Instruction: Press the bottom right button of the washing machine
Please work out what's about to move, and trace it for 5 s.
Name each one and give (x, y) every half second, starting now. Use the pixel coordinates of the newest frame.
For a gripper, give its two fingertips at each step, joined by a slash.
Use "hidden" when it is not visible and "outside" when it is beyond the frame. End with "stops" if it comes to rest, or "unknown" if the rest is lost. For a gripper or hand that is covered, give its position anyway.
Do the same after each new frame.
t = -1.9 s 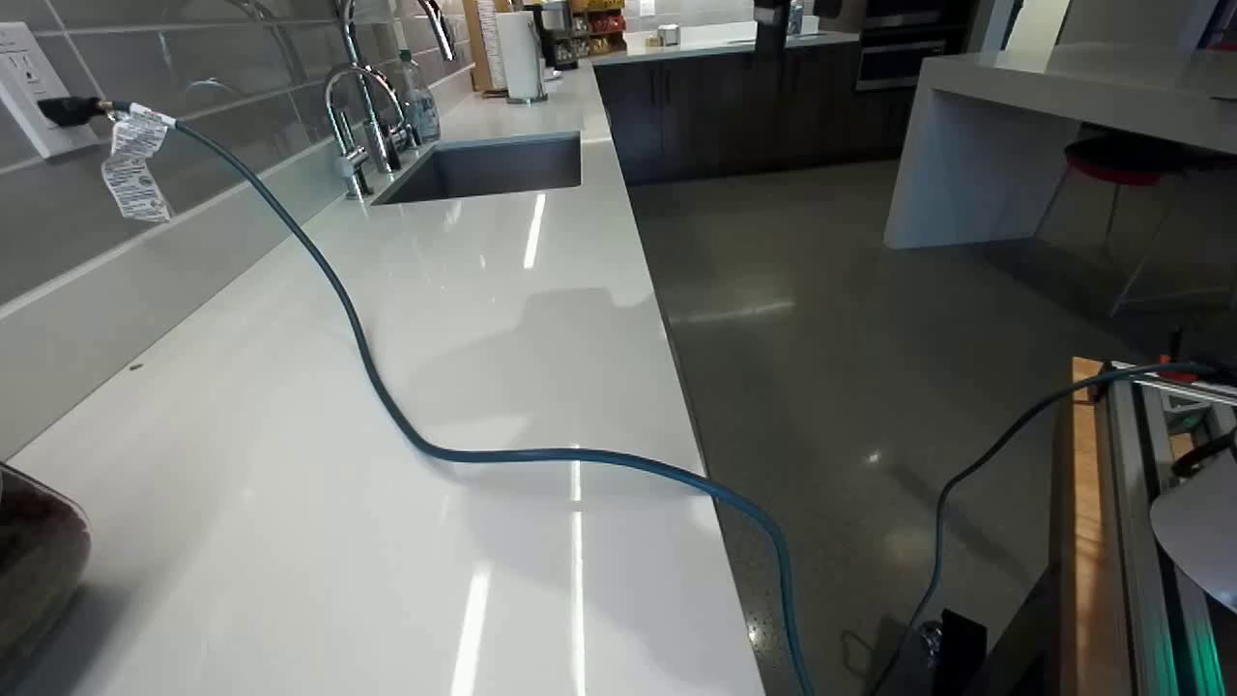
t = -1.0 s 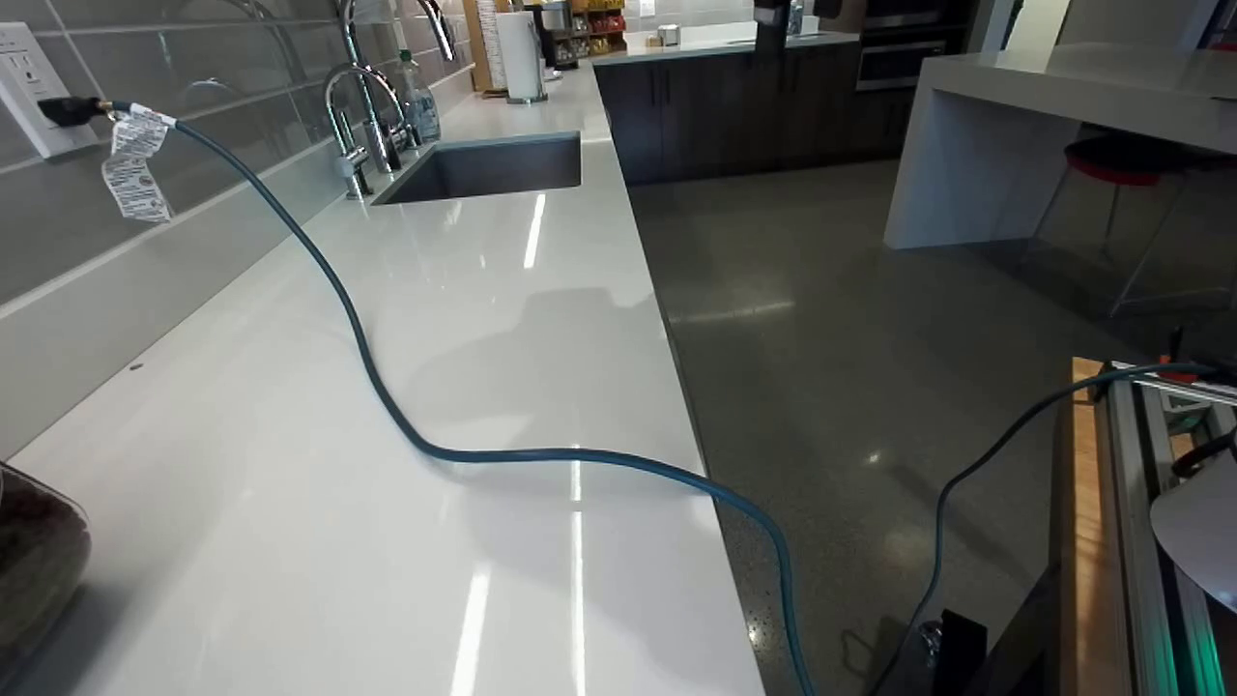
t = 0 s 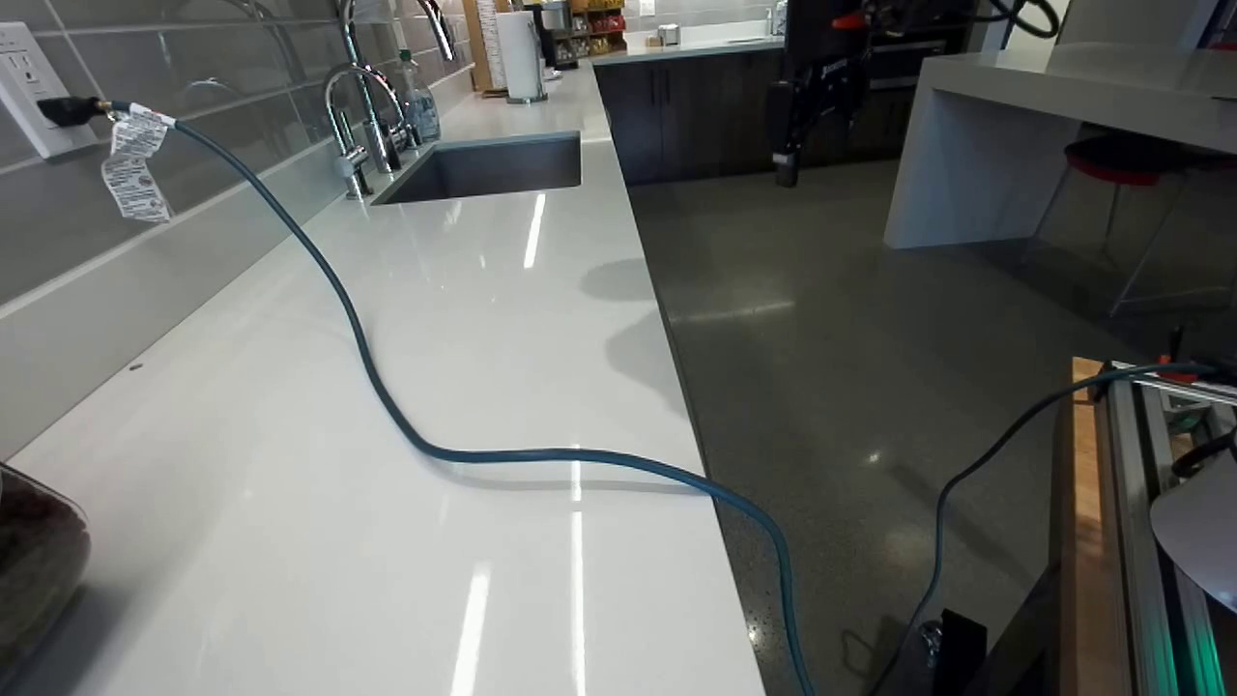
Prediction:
gripper: (831, 155)/(788, 184) (811, 206)/(787, 233) (811, 212)/(787, 240) (809, 233)/(794, 264) (785, 248)/(790, 282) (760, 266)/(777, 298) (752, 277)/(771, 307) (744, 277)/(766, 307) (728, 291)/(749, 322) (725, 307)/(734, 320) (719, 312)/(719, 313)

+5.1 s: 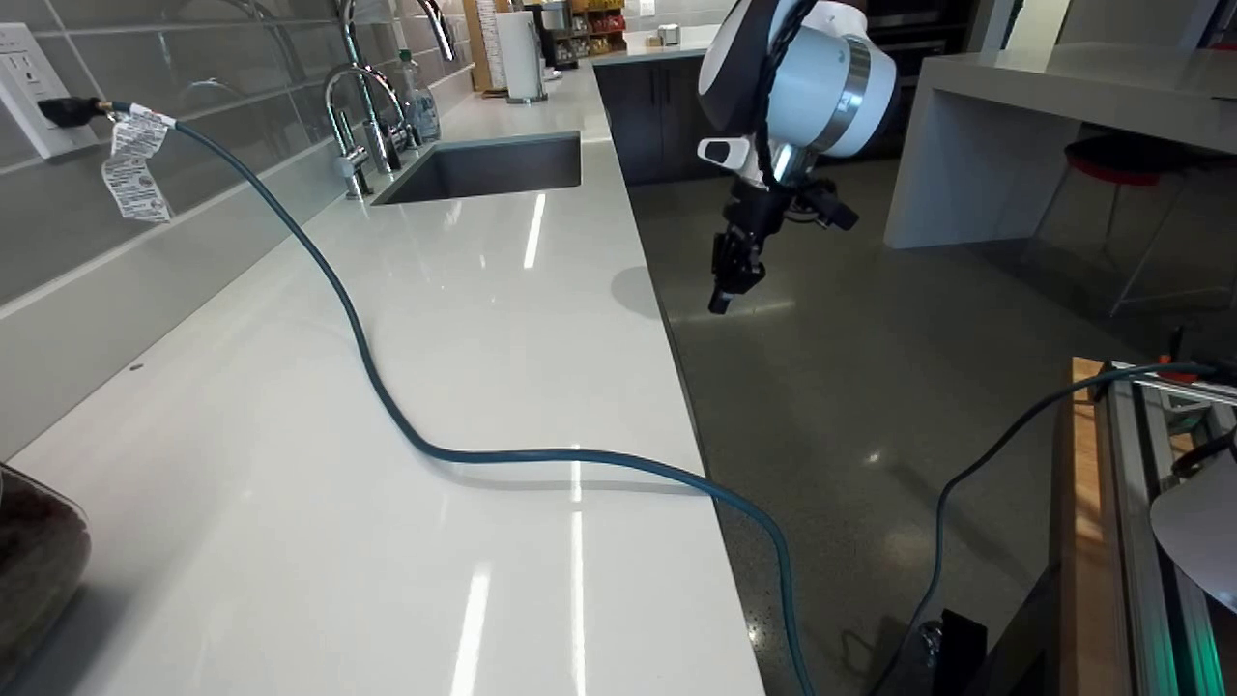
gripper: (716, 311)/(717, 311) (710, 316)/(711, 316) (701, 322)/(701, 322) (692, 329)/(692, 330) (681, 331)/(681, 331) stops

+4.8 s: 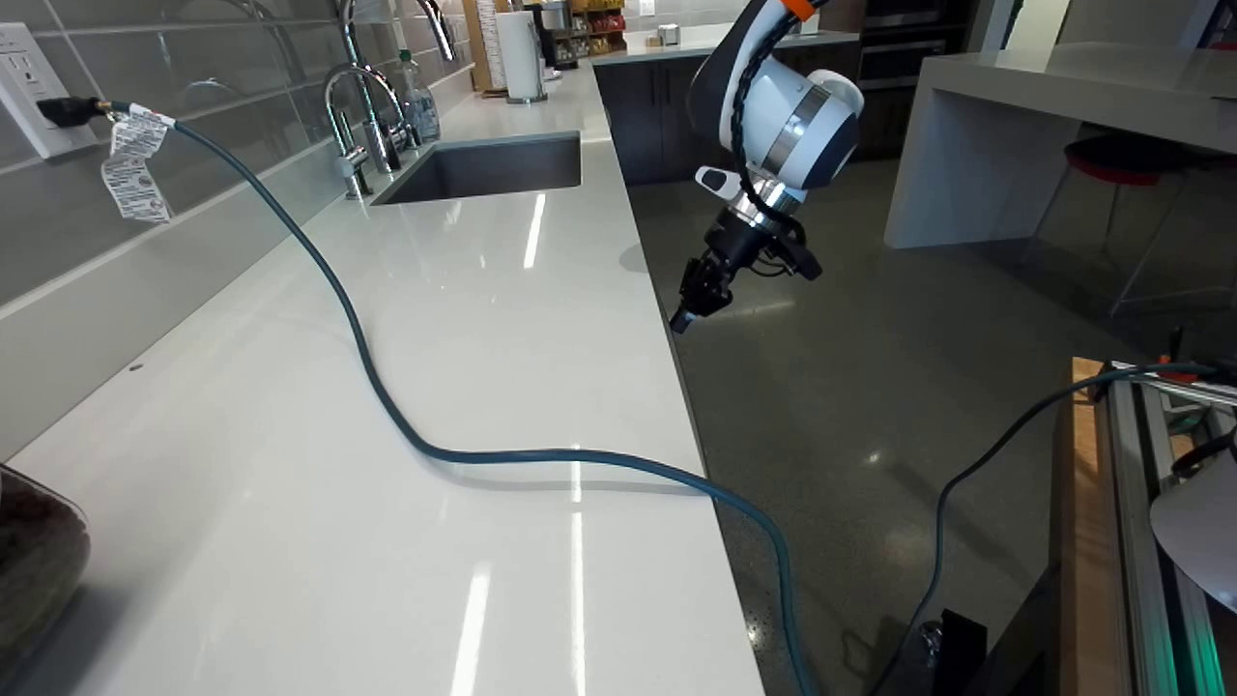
gripper: (676, 330)/(677, 330) (677, 330)/(677, 330) (676, 323)/(676, 323) (680, 322)/(680, 323) (694, 314)/(699, 327) (713, 297)/(726, 326) (727, 284)/(742, 316) (730, 271)/(747, 301) (726, 247)/(742, 276) (729, 230)/(743, 260) (730, 219)/(746, 248)

